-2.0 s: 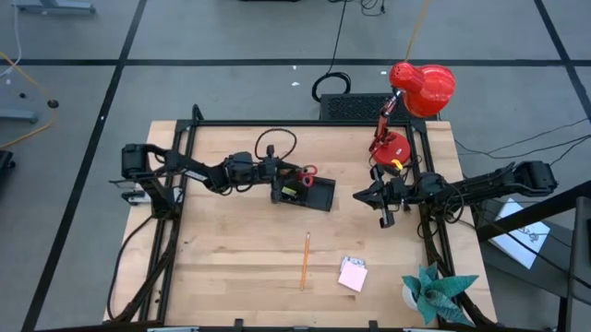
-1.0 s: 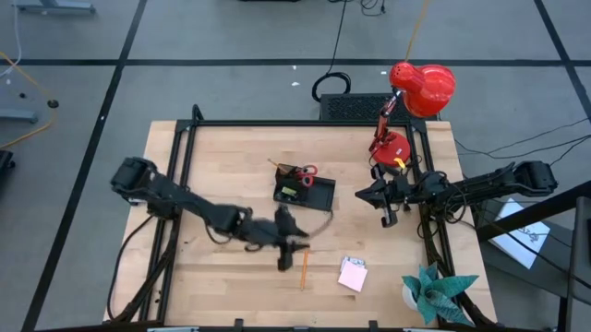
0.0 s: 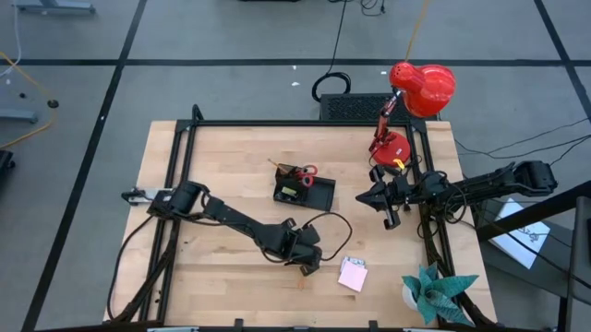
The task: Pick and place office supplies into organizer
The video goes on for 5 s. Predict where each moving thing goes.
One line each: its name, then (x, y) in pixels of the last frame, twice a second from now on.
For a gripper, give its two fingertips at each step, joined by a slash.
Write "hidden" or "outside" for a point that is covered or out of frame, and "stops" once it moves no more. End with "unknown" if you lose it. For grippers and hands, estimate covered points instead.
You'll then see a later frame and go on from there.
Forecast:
orange pencil: (305, 261) (301, 257) hidden hidden (283, 253) (283, 252) (283, 252) (283, 252) hidden hidden hidden
robot's left gripper: (306, 240)/(310, 248) (293, 242)/(295, 251) (285, 236)/(283, 245) (299, 235)/(304, 243) (294, 234)/(300, 242) (290, 234)/(295, 242) (290, 244)/(290, 248) (290, 246)/(290, 247) (299, 243)/(299, 246) (320, 236)/(320, 238) (323, 210)/(323, 212)

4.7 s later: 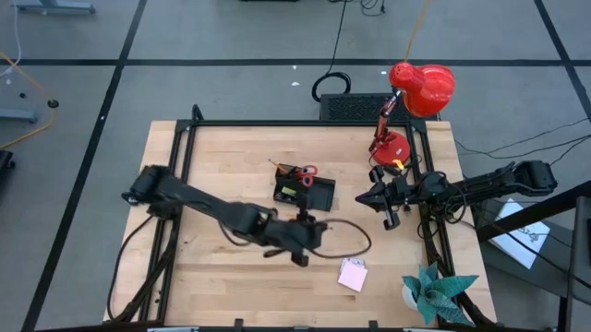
robot's left gripper: (327, 224)/(326, 227) (317, 197)/(317, 200) (304, 168)/(304, 170) (294, 162)/(294, 164) (294, 161)/(294, 164) (299, 169)/(299, 171) (300, 174)/(300, 178) (299, 166)/(299, 178) (269, 239)/(268, 240) (280, 264)/(280, 265) (285, 252)/(285, 252)

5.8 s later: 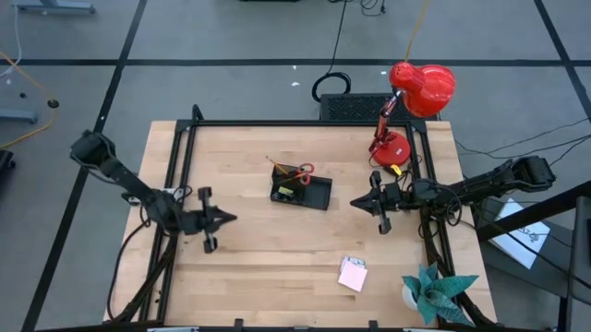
robot's left gripper: (238, 220)/(238, 220) (246, 206)/(246, 206) (250, 192)/(250, 193) (252, 198)/(252, 199) (246, 198)/(246, 199) (244, 215)/(244, 216) (230, 205)/(230, 205) (235, 199)/(235, 200) stops
robot's right gripper: (351, 203)/(351, 202) (350, 204)/(350, 204) (349, 211)/(349, 210) (349, 212)/(349, 212) (352, 206)/(352, 206) (354, 205)/(354, 205) (357, 210)/(357, 209) (351, 222)/(350, 221) (343, 256)/(338, 239) (348, 268)/(344, 251) (348, 274)/(345, 258)

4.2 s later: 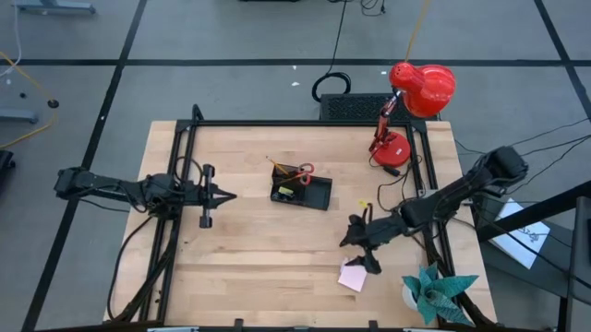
robot's right gripper: (345, 265)/(340, 247) (349, 269)/(346, 252) (350, 277)/(346, 261) (351, 272)/(347, 256) (353, 260)/(350, 243) (347, 284)/(343, 266) (353, 294)/(350, 277) (347, 279)/(342, 262) (359, 274)/(347, 261) (353, 274)/(340, 262) (350, 274)/(339, 262)

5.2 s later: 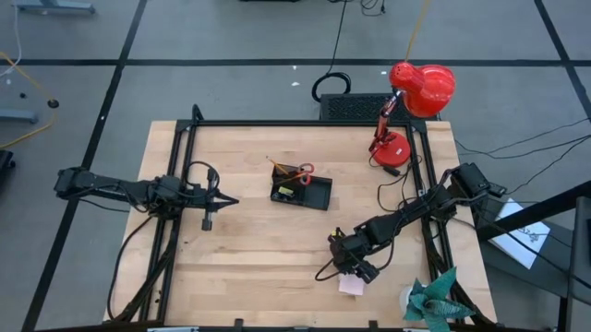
pink sticky note pad: (352, 279) (350, 277) (346, 273) (338, 255) (331, 224) (325, 193) (320, 185) (317, 184) (316, 186) (316, 187) (314, 190)
robot's right gripper: (350, 275)/(339, 262) (345, 271)/(341, 266) (344, 265)/(344, 265) (334, 244)/(334, 244) (323, 197)/(323, 197) (331, 181)/(331, 181) (332, 176)/(332, 176) (326, 178)/(326, 178) (325, 180)/(325, 180) (326, 180)/(326, 180) (321, 188)/(321, 188)

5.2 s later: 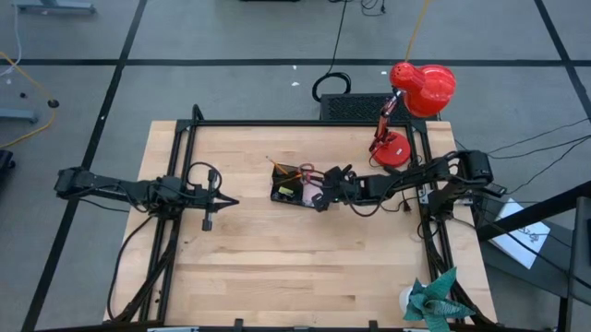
orange pencil: (292, 178) (292, 178) (292, 178) (292, 178) (292, 178) (292, 178) (292, 178) (294, 182) (298, 187) stops
pink sticky note pad: (313, 192) (312, 193) (312, 193) (313, 193) (313, 194) (313, 194) (313, 194) (316, 196) (320, 199) stops
black desk organizer: (301, 189) (301, 189) (301, 189) (301, 189) (301, 189) (301, 189) (301, 189) (304, 192) (308, 196) stops
robot's left gripper: (240, 202)/(240, 203) (240, 202)/(240, 203) (240, 202)/(240, 203) (240, 199)/(240, 199) (246, 173)/(246, 173) (266, 162)/(266, 162) (277, 155)/(277, 155) (285, 168)/(285, 169) (286, 176)/(286, 176) (286, 175)/(286, 175) (264, 168)/(264, 169)
robot's right gripper: (321, 188)/(321, 187) (318, 191)/(323, 187) (318, 185)/(322, 180) (324, 190)/(324, 190) (336, 182)/(336, 182) (336, 180)/(336, 180) (335, 180)/(335, 180) (336, 182)/(336, 182) (336, 182)/(336, 182) (336, 184)/(336, 184) (348, 178)/(348, 178)

